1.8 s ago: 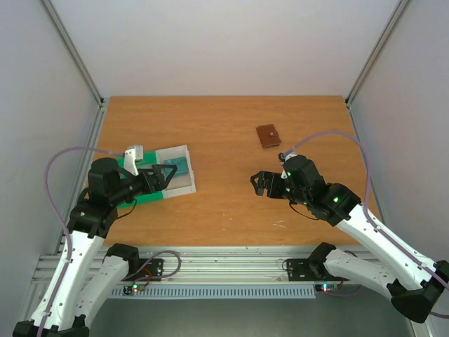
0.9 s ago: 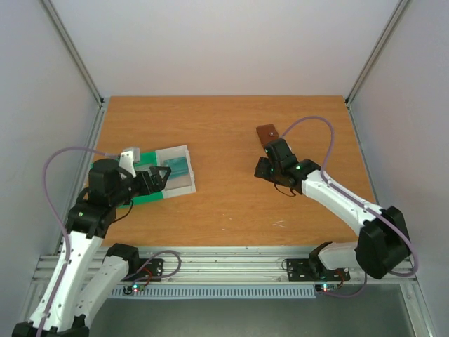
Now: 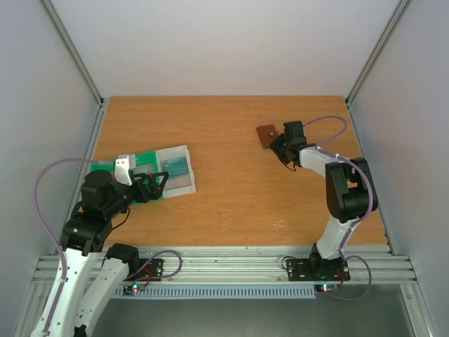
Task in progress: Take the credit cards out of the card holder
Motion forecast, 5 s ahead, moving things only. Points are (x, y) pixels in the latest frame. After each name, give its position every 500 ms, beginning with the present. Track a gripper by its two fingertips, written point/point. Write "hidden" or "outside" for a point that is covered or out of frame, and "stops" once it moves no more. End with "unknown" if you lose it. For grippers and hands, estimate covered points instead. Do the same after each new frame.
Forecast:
brown leather card holder: (268, 136) (268, 136) (266, 134) (267, 140) (260, 170) (247, 200) (237, 211) (234, 214) stops
robot's left gripper: (147, 174)/(169, 174) (148, 173)/(170, 174) (149, 173)/(171, 173) (148, 175)/(170, 174) (158, 179)/(177, 175) (165, 181)/(182, 177) (167, 187)/(185, 184) (176, 195)/(190, 191) (181, 196)/(194, 191) (180, 194)/(194, 190) (177, 193)/(193, 190)
robot's right gripper: (271, 142)/(278, 145) (272, 139)/(278, 144) (272, 139)/(273, 140) (274, 143)/(274, 143) (273, 166)/(273, 166) (260, 204)/(260, 204) (243, 220)/(249, 220) (230, 199)/(237, 196) (236, 215)/(242, 212) (236, 214)/(243, 211) (233, 212)/(240, 209)

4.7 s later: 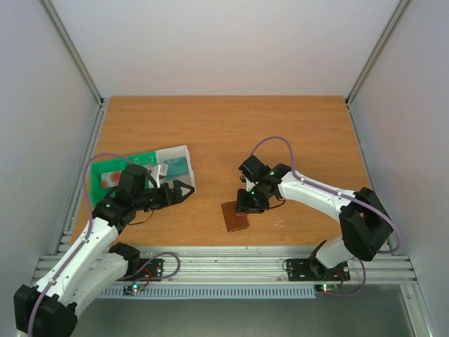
brown leather card holder: (235, 216) (235, 216) (234, 215) (228, 215) (222, 215) (218, 215) (216, 216) (222, 214) stops
robot's left gripper: (178, 194)/(195, 190) (174, 194)/(192, 191) (171, 193)/(189, 191) (171, 195)/(189, 192) (178, 197)/(192, 194) (183, 200)/(196, 196) (186, 204)/(197, 200) (189, 207)/(199, 203) (199, 208)/(206, 206) (211, 201)/(220, 198) (216, 202)/(224, 199)
robot's right gripper: (235, 211)/(242, 209) (232, 214)/(239, 210) (235, 213)/(238, 211) (234, 212)/(234, 212) (224, 210)/(224, 210) (219, 207)/(219, 207) (231, 203)/(231, 203) (251, 214)/(251, 214) stops

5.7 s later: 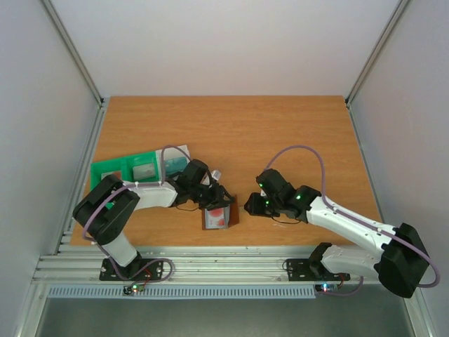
brown leather card holder: (220, 214) (222, 214) (223, 215) (225, 215) (226, 215) (226, 215) (230, 214) (232, 213) (233, 213) (230, 215) (228, 216)
white card with red circles: (216, 216) (217, 215) (218, 215) (219, 215) (218, 214) (219, 214) (223, 214) (225, 213) (226, 213) (222, 214) (222, 215)
robot's left gripper: (228, 205)/(235, 202) (233, 207)/(239, 204) (229, 205)/(236, 202) (215, 206)/(222, 203) (204, 214)/(211, 212) (201, 216)/(210, 214) (210, 216)/(210, 216) (214, 214)/(214, 214) (214, 214)/(214, 214) (209, 217)/(209, 217) (207, 218)/(207, 218)
robot's right gripper: (244, 207)/(251, 205) (230, 209)/(235, 207) (226, 212)/(230, 211) (234, 214)/(236, 213) (240, 214)/(243, 213) (244, 216)/(245, 215) (246, 216)/(247, 215) (245, 209)/(249, 207) (231, 206)/(235, 204) (229, 212)/(232, 211) (226, 211)/(228, 211)

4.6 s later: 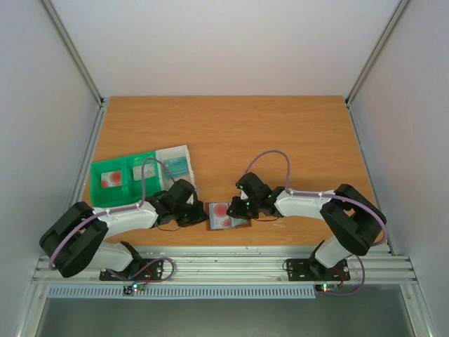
white card with red circles: (221, 215) (222, 215) (221, 215) (219, 216) (222, 215) (224, 215) (225, 215) (232, 214) (237, 211) (234, 203) (230, 197)
robot's left gripper: (208, 218)/(208, 218) (207, 218)/(207, 218) (205, 218)/(205, 218) (205, 219)/(205, 219) (204, 219)/(204, 219) (204, 219)/(204, 219) (204, 219)/(204, 219) (203, 219)/(206, 218) (200, 210)/(212, 207) (211, 199)/(220, 195) (218, 194)/(224, 189)
robot's right gripper: (227, 212)/(230, 211) (228, 211)/(229, 211) (228, 211)/(230, 211) (224, 211)/(225, 211) (230, 209)/(230, 209) (227, 210)/(229, 210) (232, 209)/(232, 209) (239, 207)/(239, 207) (242, 205)/(242, 205) (239, 196)/(239, 196) (236, 193)/(236, 193)

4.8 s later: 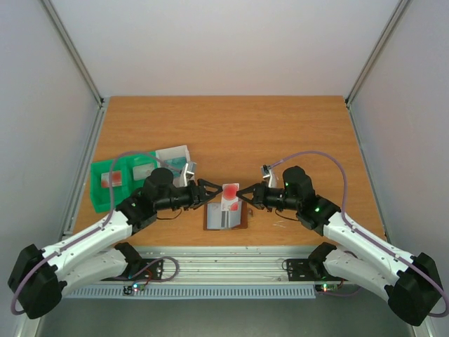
white card with red circles: (230, 197) (228, 196) (226, 201) (224, 217) (223, 226) (224, 226) (225, 226) (223, 218) (217, 191) (215, 172) (208, 168)
robot's left gripper: (216, 194)/(223, 190) (221, 193)/(225, 191) (223, 195)/(223, 195) (221, 215)/(221, 215) (222, 220)/(222, 220) (224, 219)/(224, 219) (224, 218)/(224, 218) (223, 209)/(226, 212) (198, 181)/(210, 179) (200, 180)/(207, 174) (202, 174)/(202, 174)
robot's right gripper: (237, 193)/(237, 193) (235, 192)/(235, 192) (236, 195)/(239, 193) (238, 200)/(243, 193) (227, 212)/(229, 205) (229, 215)/(229, 210) (230, 213)/(231, 207) (228, 212)/(228, 212) (225, 178)/(225, 178) (225, 166)/(225, 166) (223, 170)/(225, 169)

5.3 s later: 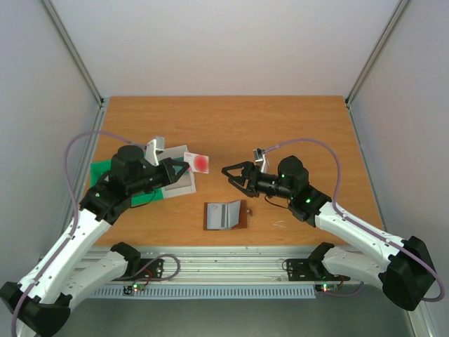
white card with red circles: (196, 163) (147, 155) (119, 160) (109, 171) (110, 176) (111, 177) stops
robot's left gripper: (188, 165)/(188, 165) (143, 156)/(143, 156) (111, 160)/(111, 160) (103, 171)/(103, 171) (108, 171)/(108, 171) (113, 171)/(113, 171) (107, 176)/(112, 174) (97, 170)/(103, 166) (109, 167)/(112, 164) (106, 176)/(109, 174) (95, 170)/(104, 161)
robot's right gripper: (221, 176)/(229, 174) (225, 183)/(232, 178) (233, 199)/(238, 190) (241, 206)/(245, 193) (241, 206)/(245, 192) (237, 203)/(242, 191) (233, 200)/(239, 190) (231, 197)/(239, 188) (231, 195)/(242, 187) (233, 182)/(248, 172) (237, 183)/(257, 174)

